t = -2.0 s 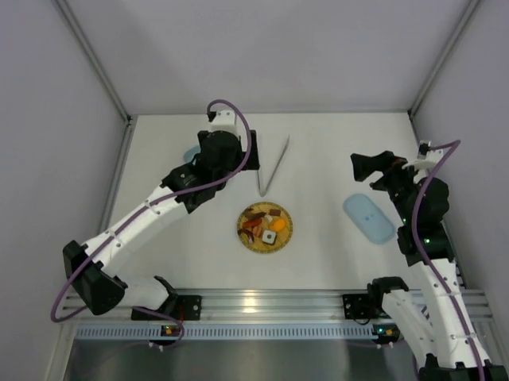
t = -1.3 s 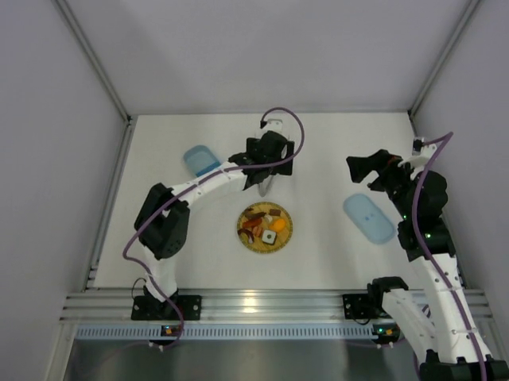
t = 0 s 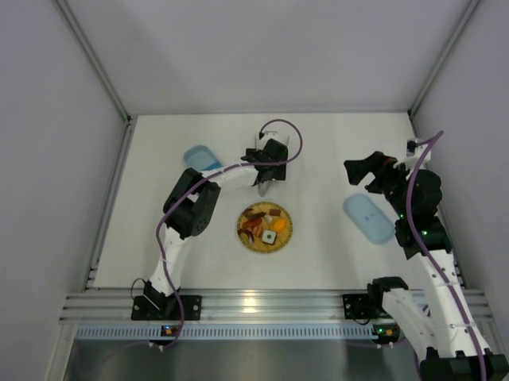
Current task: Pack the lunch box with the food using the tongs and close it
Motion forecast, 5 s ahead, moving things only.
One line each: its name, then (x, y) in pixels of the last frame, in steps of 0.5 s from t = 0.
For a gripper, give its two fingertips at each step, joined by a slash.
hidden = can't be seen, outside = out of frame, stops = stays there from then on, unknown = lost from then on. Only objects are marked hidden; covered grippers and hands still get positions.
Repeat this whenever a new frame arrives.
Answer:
metal tongs: (268, 165) (266, 165) (266, 148) (258, 153) (250, 183) (243, 212) (244, 231) (243, 239) (245, 243) stops
robot's left gripper: (254, 172)/(277, 174) (260, 173)/(270, 173) (259, 157)/(268, 158) (249, 161)/(261, 162) (234, 193)/(247, 195) (229, 222)/(241, 226) (227, 237)/(239, 243) (229, 247)/(241, 253) (230, 250)/(242, 256) stops
robot's right gripper: (347, 161)/(371, 166) (346, 162)/(371, 167) (346, 162)/(371, 167) (347, 163)/(371, 168) (347, 168)/(371, 172) (346, 172)/(371, 177) (346, 175)/(371, 179) stops

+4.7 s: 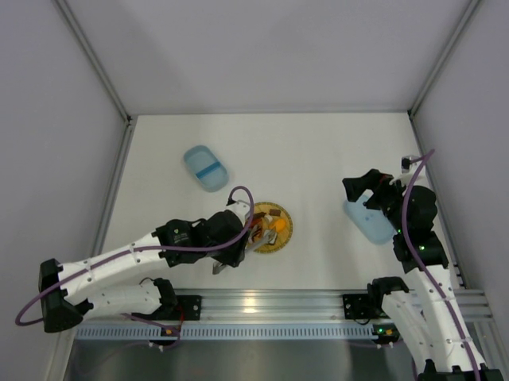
metal tongs: (246, 245) (245, 248) (245, 249) (248, 245) (243, 221) (226, 189) (216, 177) (215, 178) (214, 182) stops
sushi roll piece: (269, 237) (269, 237) (269, 237) (270, 232) (260, 200) hidden hidden hidden hidden hidden hidden
robot's left gripper: (231, 251)/(243, 257) (232, 253)/(244, 259) (233, 254)/(245, 260) (235, 254)/(244, 258) (234, 230)/(245, 234) (206, 189)/(216, 188) (210, 186)/(219, 185) (209, 189)/(219, 188) (207, 192)/(217, 191) stops
robot's right gripper: (345, 178)/(370, 182) (345, 178)/(370, 182) (345, 179)/(370, 183) (345, 180)/(370, 184) (344, 179)/(369, 184) (338, 174)/(362, 179) (335, 172)/(358, 176) stops

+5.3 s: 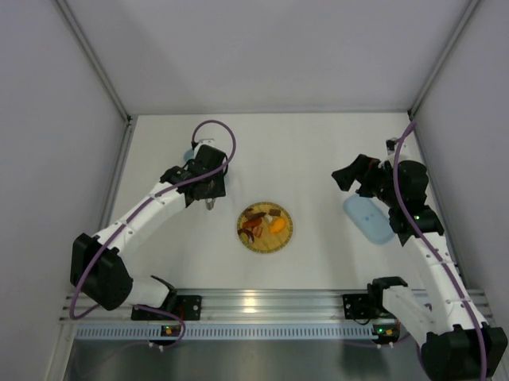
metal tongs: (214, 183) (214, 176) (248, 202) (257, 226) (258, 232) (259, 232) (259, 232) (257, 228) (244, 214) (216, 191) (206, 185)
orange food piece: (278, 225) (278, 225) (278, 225) (278, 225) (278, 225) (277, 224) (276, 222) (275, 216) (260, 199) (227, 176) hidden
robot's left gripper: (206, 192)/(219, 190) (209, 187)/(221, 186) (239, 208)/(250, 211) (246, 233)/(256, 237) (245, 238)/(256, 242) (247, 237)/(258, 242) (249, 238)/(257, 242) (250, 235)/(258, 239) (239, 223)/(248, 226) (208, 198)/(217, 198) (194, 188)/(203, 187)

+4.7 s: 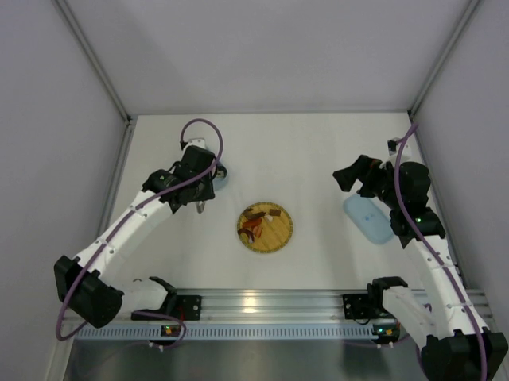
metal tongs: (207, 186) (205, 185) (204, 185) (203, 186) (203, 187) (205, 186) (223, 196) (251, 216) (253, 224) (252, 230) (251, 233)
robot's left gripper: (199, 193)/(209, 192) (198, 189)/(207, 188) (198, 191)/(207, 190) (195, 193)/(206, 192) (193, 193)/(207, 192) (195, 193)/(208, 192) (222, 203)/(234, 205) (241, 222)/(253, 226) (243, 230)/(255, 235) (240, 235)/(252, 239) (241, 237)/(253, 241)

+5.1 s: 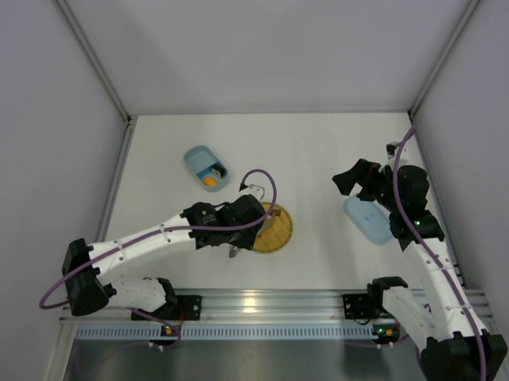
metal tongs: (251, 233) (251, 233) (250, 231) (233, 214) (201, 191) (204, 190) (204, 189) (218, 196) (243, 208) (259, 218) (259, 221)
small whitish food piece: (268, 218) (268, 218) (266, 215) hidden hidden hidden hidden hidden hidden (210, 173) (210, 173)
robot's left gripper: (241, 237)/(253, 241) (243, 237)/(252, 241) (243, 237)/(250, 240) (229, 220)/(237, 221) (193, 198)/(201, 197) (197, 197)/(205, 197) (194, 197)/(207, 196) (212, 198)/(224, 198) (247, 217)/(260, 221) (247, 223)/(259, 227) (248, 226)/(261, 231)

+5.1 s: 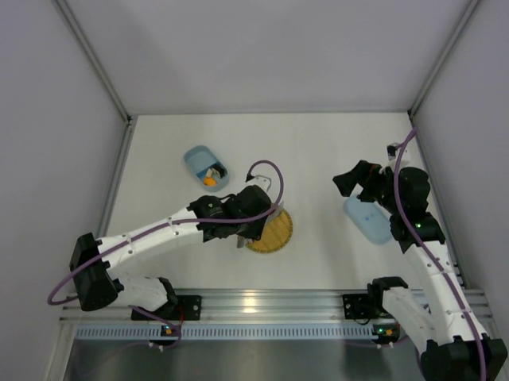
metal tongs: (259, 221) (258, 224) (259, 227) (253, 222) (246, 217) (226, 204) (211, 195) (211, 194) (212, 192) (218, 192) (243, 215)
brown rectangular meat piece: (275, 213) (275, 213) hidden hidden hidden hidden hidden hidden hidden hidden (216, 176)
robot's left gripper: (248, 226)/(260, 231) (246, 228)/(259, 233) (248, 232)/(260, 236) (250, 232)/(259, 235) (239, 223)/(248, 226) (209, 204)/(219, 204) (198, 204)/(208, 203) (201, 202)/(211, 201) (196, 201)/(213, 200) (207, 199)/(222, 199) (229, 224)/(243, 228)

